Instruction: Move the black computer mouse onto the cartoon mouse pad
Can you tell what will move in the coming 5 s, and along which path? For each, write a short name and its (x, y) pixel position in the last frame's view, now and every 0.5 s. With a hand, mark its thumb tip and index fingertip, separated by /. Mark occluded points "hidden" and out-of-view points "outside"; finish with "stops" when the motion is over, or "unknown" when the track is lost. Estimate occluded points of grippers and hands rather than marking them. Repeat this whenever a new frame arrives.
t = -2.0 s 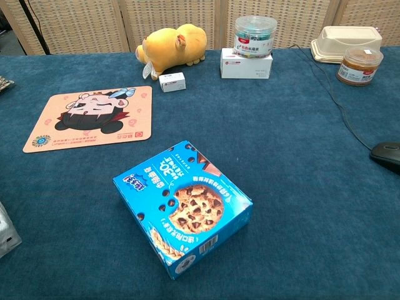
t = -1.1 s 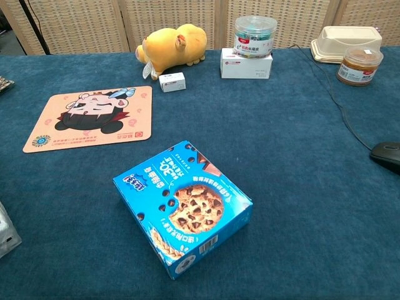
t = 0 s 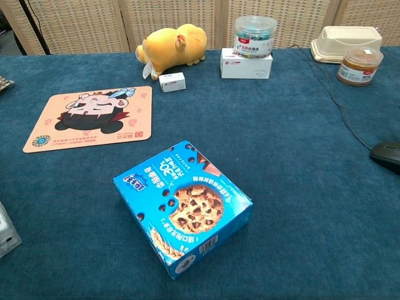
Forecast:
black computer mouse: (398, 157) (398, 157) (396, 155) (366, 141) (271, 122) (223, 127) (222, 134) stops
left robot hand: outside outside outside outside outside outside outside outside outside (21, 92)/(44, 29) (124, 114)/(179, 52)
right robot hand: outside (399, 172)/(392, 113) (399, 167)/(389, 138) (359, 152)/(351, 121) (263, 135)/(256, 104) (214, 140)/(208, 111) (213, 153)/(203, 101) (250, 125)/(236, 54) (339, 96)/(314, 17) outside outside

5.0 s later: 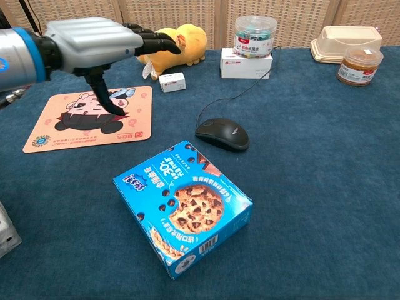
black computer mouse: (222, 134) (222, 134) (222, 134) (222, 134) (224, 131) (205, 110) (139, 85) (86, 80) (88, 98) (89, 111) (87, 118)
left robot hand: (124, 114)/(179, 52) (173, 126)/(223, 74) (193, 142)/(242, 94) (208, 152)/(256, 107) (217, 143)/(245, 123) (199, 123)/(225, 102) (132, 98)/(158, 77) (77, 92)/(106, 73) (75, 107)/(109, 92) (74, 112)/(107, 101) (69, 101)/(107, 79)

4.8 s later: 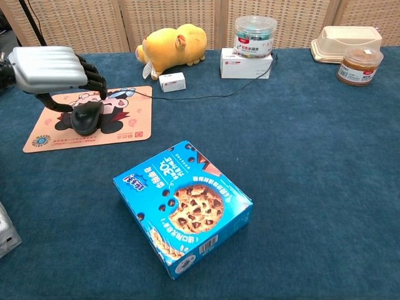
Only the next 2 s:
left robot hand: (71, 109)/(104, 98) (65, 88)/(111, 50) (21, 82)/(39, 11) outside outside

